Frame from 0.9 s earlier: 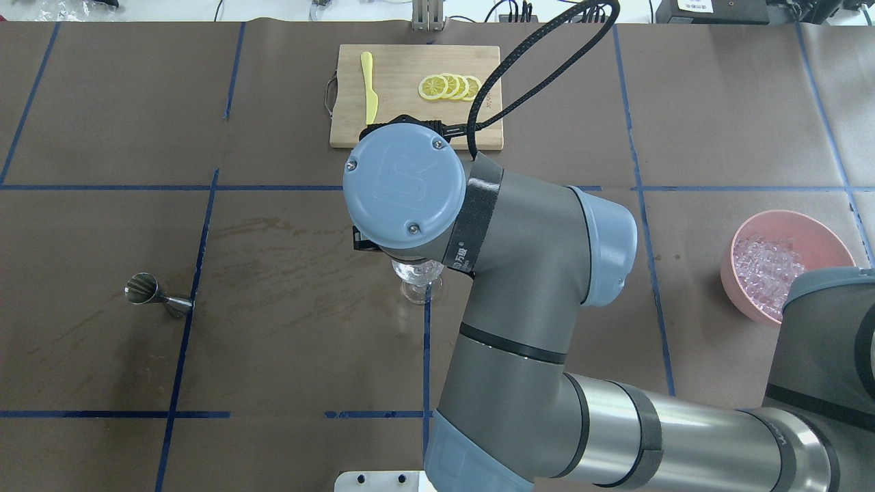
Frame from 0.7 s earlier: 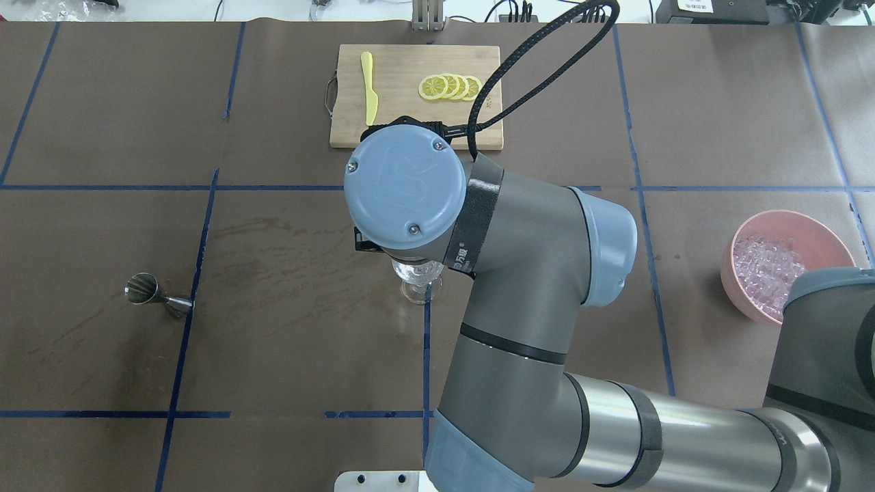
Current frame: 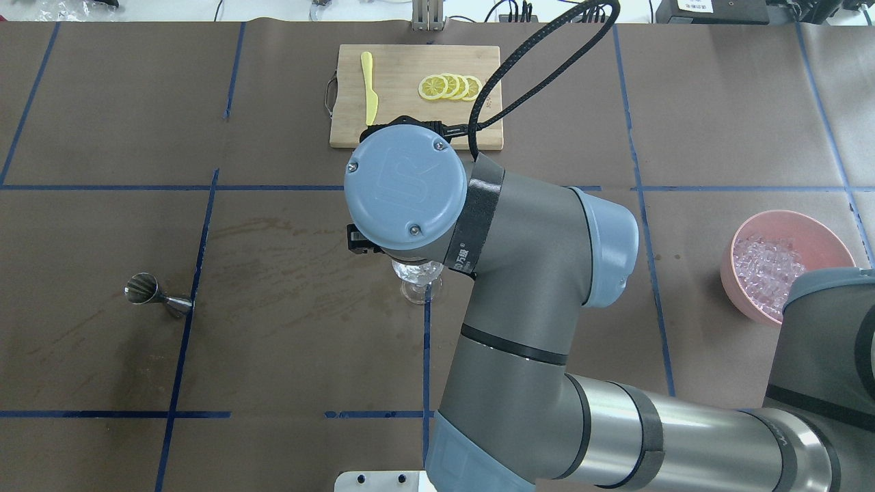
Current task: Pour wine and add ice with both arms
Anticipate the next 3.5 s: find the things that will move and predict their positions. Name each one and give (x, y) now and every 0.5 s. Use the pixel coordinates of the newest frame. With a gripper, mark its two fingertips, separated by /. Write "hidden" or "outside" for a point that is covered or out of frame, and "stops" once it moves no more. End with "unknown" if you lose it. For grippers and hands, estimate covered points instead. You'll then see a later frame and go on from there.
robot's right gripper: (387, 247)/(442, 242) (413, 232)/(478, 222) (571, 154)/(631, 134) (740, 113)/(790, 86) outside outside stops

